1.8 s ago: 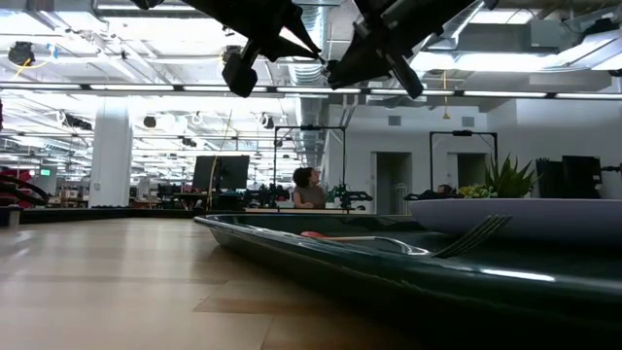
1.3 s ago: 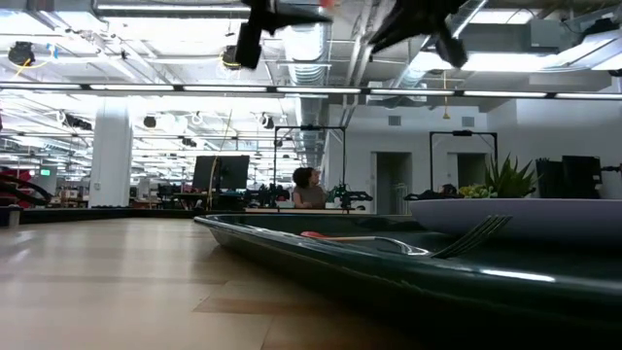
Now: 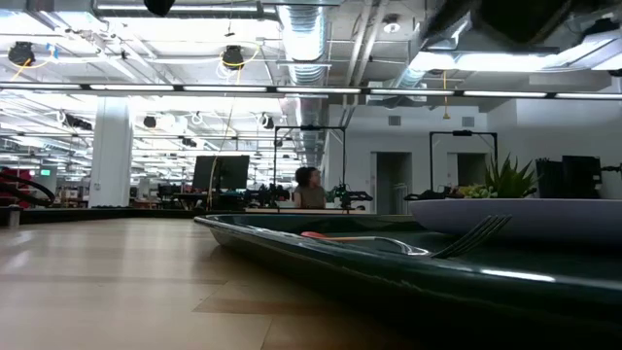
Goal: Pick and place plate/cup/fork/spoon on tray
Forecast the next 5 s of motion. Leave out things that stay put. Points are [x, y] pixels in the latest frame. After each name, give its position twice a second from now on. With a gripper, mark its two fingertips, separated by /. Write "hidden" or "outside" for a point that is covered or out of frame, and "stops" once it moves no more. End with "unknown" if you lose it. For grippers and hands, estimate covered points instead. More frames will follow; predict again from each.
metal spoon with red handle: [408, 48] [350, 131] [325, 190] [335, 204] [338, 209] [342, 213] [340, 214] [339, 234] stops
robot's left gripper: outside outside outside outside outside outside outside outside outside [231, 5]/outside outside
robot's right gripper: outside [415, 98]/[419, 101] [356, 162]/[362, 166] [353, 196]/[364, 202] [343, 189]/[371, 207] [330, 178]/[380, 211] [314, 162]/[377, 204] [325, 159]/[395, 204] [344, 91]/[420, 137] [362, 45]/[383, 73] outside

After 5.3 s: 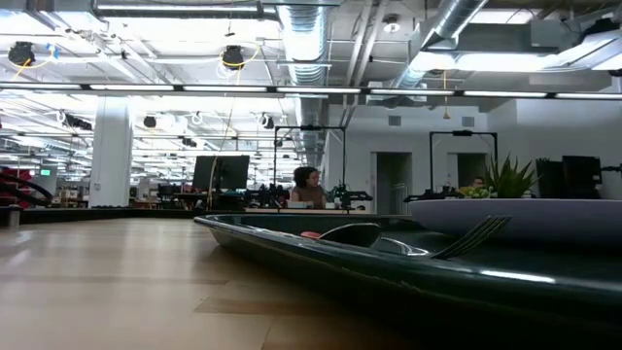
robot's left gripper: outside outside [216, 7]/outside [200, 76]/[197, 62] [172, 83]/[171, 70] [172, 101]/[173, 89] stops
robot's right gripper: outside outside outside [497, 49]/[495, 53] [493, 52]/[491, 56] [484, 84]/[483, 87] [489, 87]/[487, 90] stops

